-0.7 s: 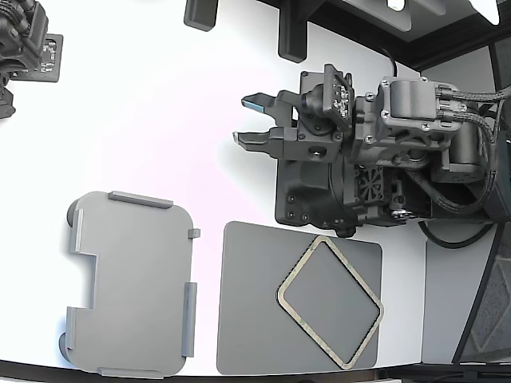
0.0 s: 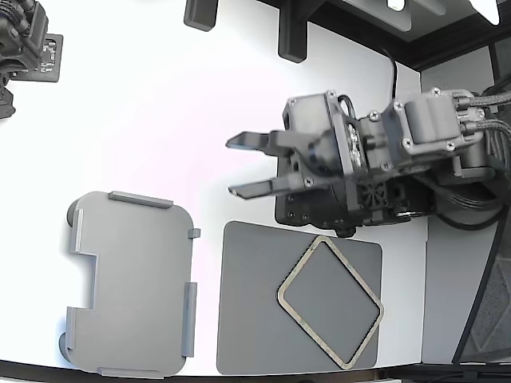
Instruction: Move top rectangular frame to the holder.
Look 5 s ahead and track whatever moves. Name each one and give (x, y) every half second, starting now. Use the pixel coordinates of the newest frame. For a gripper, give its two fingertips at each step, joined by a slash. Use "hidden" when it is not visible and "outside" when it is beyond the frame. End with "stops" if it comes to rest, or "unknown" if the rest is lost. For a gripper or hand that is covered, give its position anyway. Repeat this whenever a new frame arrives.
tan rectangular frame: (331, 302) (331, 302) (331, 302) (331, 302) (331, 302) (331, 302) (331, 302) (335, 303) (333, 316) (321, 347) (284, 347)
right gripper: (227, 144)/(229, 190) (270, 239)/(270, 267) (313, 333)/(311, 344) (328, 355)/(325, 363) (335, 360)/(332, 368) (334, 356)/(328, 364) (330, 351)/(322, 359) (327, 352)/(322, 358) (319, 355)/(315, 360) (301, 363)/(298, 370) (264, 327)/(264, 338)

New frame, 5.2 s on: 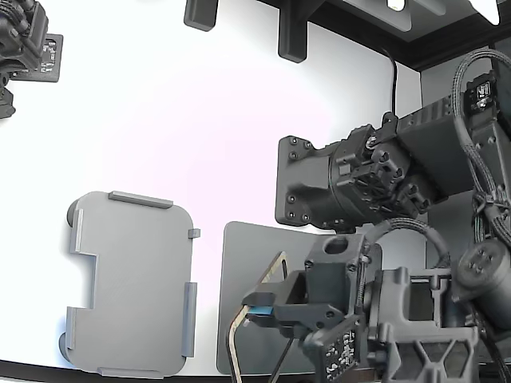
tan rectangular frame: (263, 338) (223, 318) (181, 312) (138, 285) (138, 294) (133, 287) stops
right gripper: (244, 301)/(246, 314) (216, 255)/(214, 271) (206, 246)/(203, 254) (181, 257)/(178, 258) (180, 265)/(177, 266) (178, 259)/(175, 260) (181, 257)/(178, 258) (180, 258)/(177, 259) (180, 258)/(177, 259) (179, 256)/(171, 254) (180, 226)/(167, 227)

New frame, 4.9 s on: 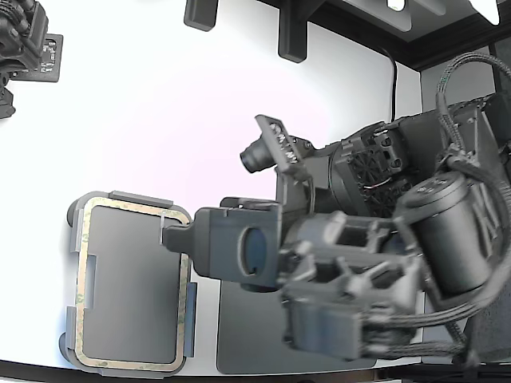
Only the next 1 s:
right gripper: (175, 237)/(161, 235) (201, 181)/(189, 195) (227, 126)/(217, 155)

